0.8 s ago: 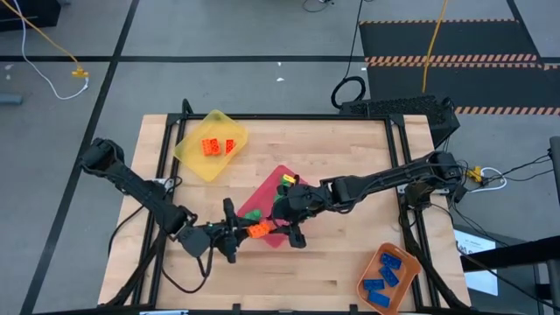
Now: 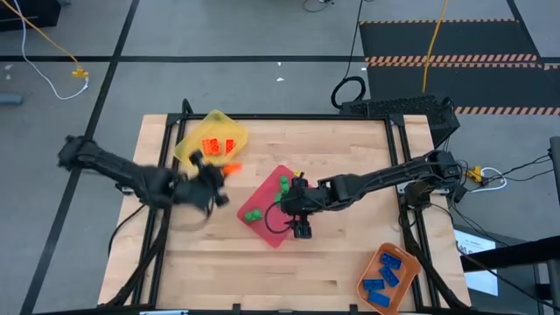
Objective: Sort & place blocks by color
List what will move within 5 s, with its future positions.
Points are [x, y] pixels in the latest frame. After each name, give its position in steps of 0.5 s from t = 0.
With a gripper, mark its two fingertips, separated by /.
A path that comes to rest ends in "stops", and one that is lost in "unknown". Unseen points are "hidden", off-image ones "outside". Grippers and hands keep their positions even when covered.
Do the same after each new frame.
orange toy block: [230, 169] [215, 140] [220, 135] stops
robot's left gripper: [231, 168]/[234, 172] [211, 139]/[215, 141] [218, 128]/[225, 134] [224, 135]/[235, 144] [250, 172]/[250, 175] [232, 190]/[232, 190] [223, 182]/[223, 182] [222, 183]/[222, 183] stops
robot's right gripper: [284, 222]/[284, 204] [283, 230]/[281, 213] [275, 227]/[273, 209] [293, 209]/[294, 191] [333, 203]/[334, 189] [342, 196]/[342, 196] [342, 189]/[342, 189] [348, 188]/[348, 188] stops

